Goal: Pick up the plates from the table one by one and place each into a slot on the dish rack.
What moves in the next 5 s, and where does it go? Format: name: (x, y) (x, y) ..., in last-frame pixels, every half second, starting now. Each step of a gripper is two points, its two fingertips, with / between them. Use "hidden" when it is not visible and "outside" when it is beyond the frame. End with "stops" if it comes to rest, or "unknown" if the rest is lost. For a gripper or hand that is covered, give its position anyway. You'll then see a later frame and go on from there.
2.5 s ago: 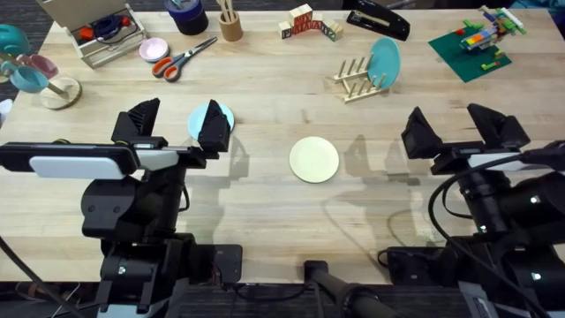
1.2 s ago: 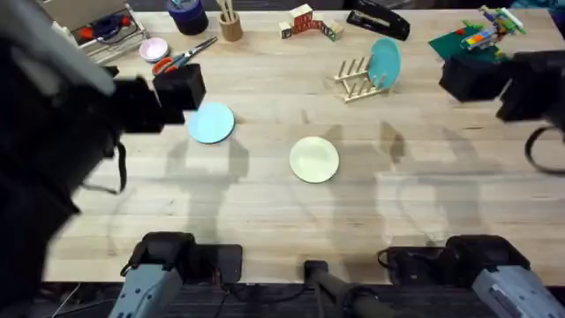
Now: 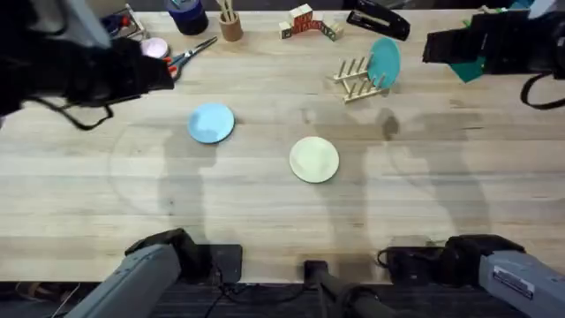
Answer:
light blue plate: (211, 123) (211, 123) (211, 123) (211, 122) (212, 120) (213, 118) (213, 118) (213, 118) (212, 118) (210, 117) (226, 103)
robot's left gripper: (166, 82)/(166, 82) (179, 96)/(179, 96) (193, 112)/(193, 112) (197, 119)/(197, 119) (203, 116)/(203, 116) stops
robot's right gripper: (432, 51)/(487, 50) (432, 51)/(487, 50) (432, 51)/(487, 50) (432, 51)/(487, 50) (431, 51)/(485, 50) (287, 62)/(325, 58) (239, 85)/(273, 89) (208, 96)/(243, 102) (204, 110)/(228, 115) (215, 112)/(216, 112) (222, 107)/(222, 107)

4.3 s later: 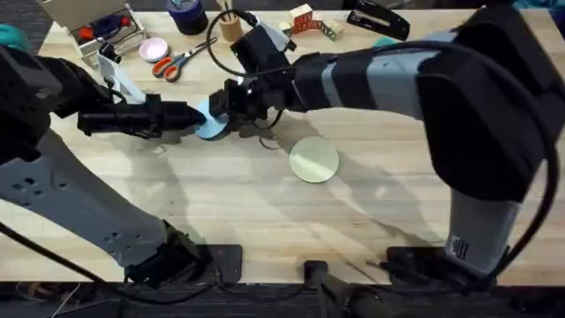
light blue plate: (211, 117) (207, 116) (254, 84) (317, 62) (379, 48) (398, 38) (419, 25) (409, 28) (393, 41) (385, 51) (383, 54)
robot's left gripper: (202, 116)/(202, 116) (201, 115)/(201, 115) (199, 89)/(199, 89) (233, 83)/(233, 83) (257, 87)/(268, 96) (240, 75)/(280, 108) stops
robot's right gripper: (216, 113)/(222, 115) (216, 111)/(216, 111) (258, 76)/(258, 76) (332, 70)/(332, 70) (392, 37)/(392, 37) (415, 30)/(415, 30) (427, 17)/(427, 17) (417, 24)/(417, 24) (400, 33)/(401, 33) (389, 47)/(389, 47) (388, 47)/(389, 47)

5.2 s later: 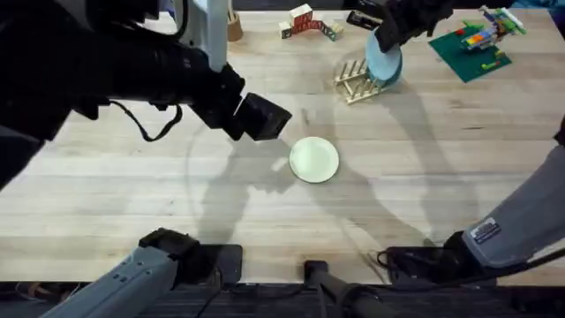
light blue plate: (383, 55) (378, 63) (376, 67) stops
robot's left gripper: (240, 75)/(280, 108) (240, 75)/(280, 108) (240, 75)/(280, 108) (240, 75)/(280, 108) (252, 96)/(264, 105) (270, 112)/(270, 112) (287, 134)/(287, 134) (303, 143)/(303, 143) (303, 150)/(303, 150) stops
robot's right gripper: (388, 47)/(389, 47) (385, 49)/(392, 46) (391, 25)/(410, 17) (427, 34)/(491, 7) (407, 126)/(456, 113) (402, 129)/(450, 118) (400, 130)/(448, 119) (400, 129)/(447, 120) (397, 130)/(444, 121) stops

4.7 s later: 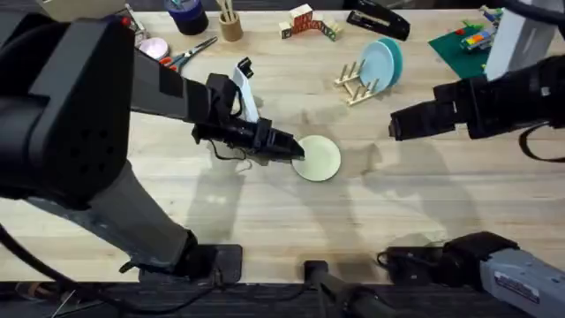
robot's left gripper: (302, 152)/(302, 152) (303, 151)/(303, 151) (303, 150)/(303, 150) (301, 130)/(301, 130) (295, 123)/(295, 123) (301, 126)/(301, 126) (306, 140)/(306, 140) (310, 149)/(310, 149) stops
robot's right gripper: (396, 130)/(442, 121) (396, 130)/(442, 121) (396, 130)/(442, 121) (396, 130)/(442, 121) (395, 128)/(442, 119) (395, 128)/(442, 119) (395, 128)/(442, 119) (395, 128)/(442, 119) (395, 128)/(442, 119) (391, 129)/(437, 130) (368, 147)/(404, 155)

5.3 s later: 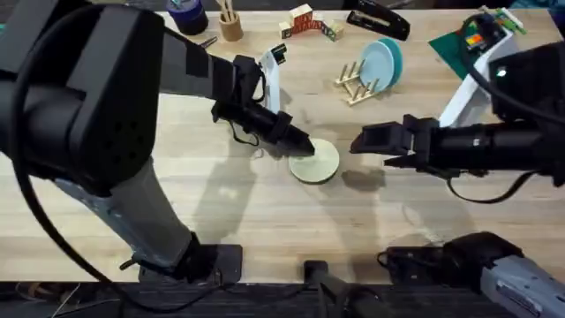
pale yellow plate: (314, 160) (314, 160) (314, 160) (314, 160) (313, 159) (310, 158) (321, 156) (361, 119) (401, 66) (421, 21) (446, 2)
robot's left gripper: (313, 149)/(313, 149) (313, 149)/(313, 149) (313, 149)/(313, 149) (313, 149)/(313, 149) (313, 149)/(313, 149) (312, 147)/(312, 147) (310, 138)/(310, 138) (293, 103)/(293, 103) (253, 85)/(253, 85) (221, 81)/(266, 108) (221, 81)/(266, 108)
robot's right gripper: (356, 149)/(387, 161) (337, 154)/(364, 170) (328, 159)/(351, 177) (317, 151)/(339, 170) (318, 160)/(325, 166) (320, 162)/(320, 162) (327, 159)/(328, 159) (368, 123)/(368, 123) (418, 65)/(418, 65) (434, 13)/(434, 13) outside

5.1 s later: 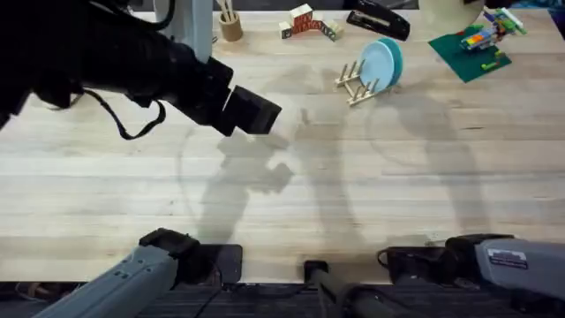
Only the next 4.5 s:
pale yellow plate: (451, 0) (428, 13) (406, 26) (383, 40) (379, 45) (375, 52) (373, 56) (369, 64) (367, 70) (367, 71)
robot's right gripper: outside outside (405, 27)/(405, 27) (391, 35)/(391, 35) (386, 41)/(386, 41) (382, 47)/(382, 47) (379, 51)/(379, 51) (378, 52)/(381, 50) (380, 48)/(385, 46) (390, 39)/(434, 16)

